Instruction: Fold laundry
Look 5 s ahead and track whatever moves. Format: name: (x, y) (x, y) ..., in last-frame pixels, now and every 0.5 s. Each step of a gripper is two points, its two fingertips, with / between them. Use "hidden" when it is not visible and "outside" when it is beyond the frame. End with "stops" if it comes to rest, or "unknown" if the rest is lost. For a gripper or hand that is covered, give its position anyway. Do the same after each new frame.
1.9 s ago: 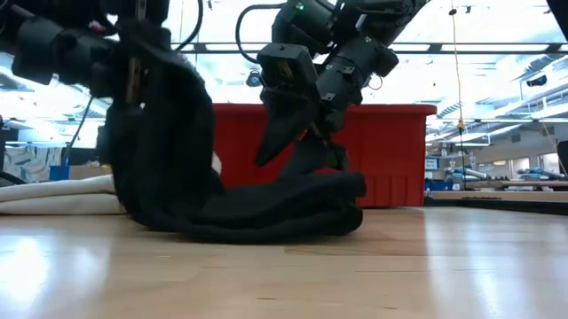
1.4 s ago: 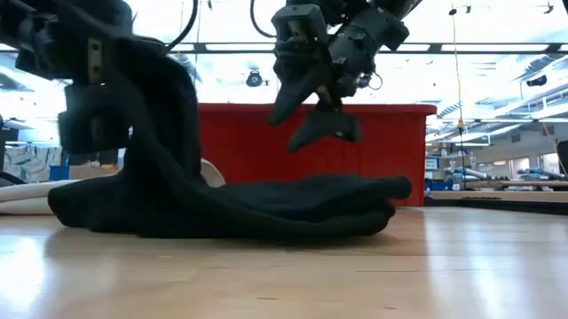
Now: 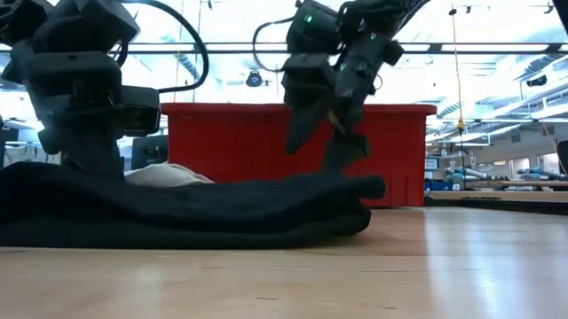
black garment: (169, 209) (169, 209) (129, 213) (142, 216) (155, 220) (155, 219) (155, 218) (155, 217) (155, 216) (155, 216) (153, 204)
robot's left gripper: (115, 221)/(115, 202) (113, 224)/(111, 206) (114, 224)/(114, 206) (113, 224)/(112, 205) (120, 220)/(121, 200) (122, 220)/(123, 200) (121, 219)/(122, 199) (121, 219)/(121, 199) (120, 219)/(122, 198) (122, 218)/(124, 198) (139, 211)/(144, 191)
robot's right gripper: (289, 150)/(317, 183) (268, 174)/(296, 208) (220, 95)/(252, 159) (223, 140)/(252, 178) (237, 183)/(271, 220) (217, 141)/(256, 194) (211, 118)/(248, 176) (240, 168)/(293, 221) (203, 135)/(258, 202) (200, 168)/(255, 223) (202, 166)/(249, 219)

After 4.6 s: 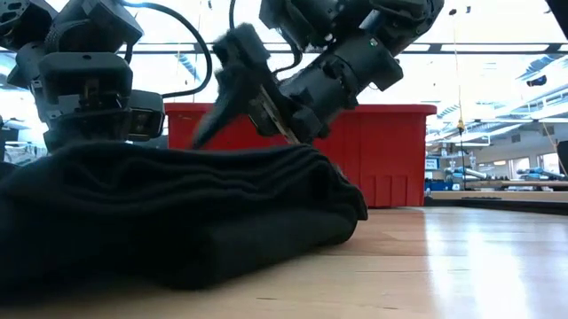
black garment: (155, 215) (153, 202) (165, 178) (235, 115) (224, 47) (257, 68) (291, 89) hidden hidden hidden hidden
robot's left gripper: (122, 218)/(124, 198) (146, 208)/(152, 187) (135, 198)/(137, 172) (187, 81)/(183, 48) (204, 80)/(205, 53) (210, 36)/(206, 9) (208, 39)/(205, 14) (210, 55)/(210, 34) stops
robot's right gripper: (193, 157)/(247, 218) (205, 171)/(245, 215) (228, 177)/(234, 187) (254, 39)/(256, 53) outside (297, 5)/(297, 12) (328, 37)/(328, 41) (319, 85)/(321, 88) (339, 123)/(356, 142) (341, 91)/(362, 101) (298, 103)/(313, 114)

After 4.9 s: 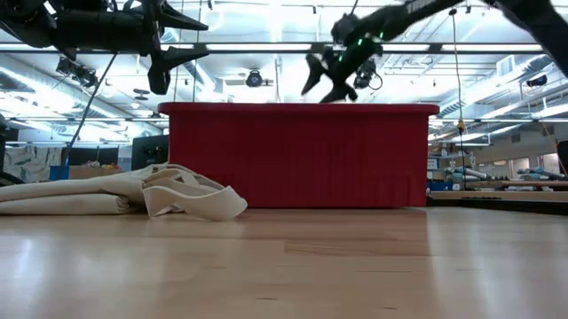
robot's left gripper: (210, 52)/(209, 29) (208, 63)/(210, 42) (207, 67)/(208, 46) (182, 53)/(183, 44) (138, 47)/(139, 38) (128, 71)/(128, 61) (153, 52)/(153, 37) (158, 95)/(159, 82) (162, 98)/(160, 86) (160, 114)/(159, 103) (160, 114)/(159, 104)
robot's right gripper: (302, 91)/(317, 103) (287, 154)/(304, 167) (293, 63)/(309, 75) outside (369, 10)/(385, 30) (386, 52)/(397, 81) (391, 68)/(400, 99) (398, 88)/(405, 121) (404, 101)/(411, 134) (404, 104)/(412, 135) (404, 116)/(414, 129)

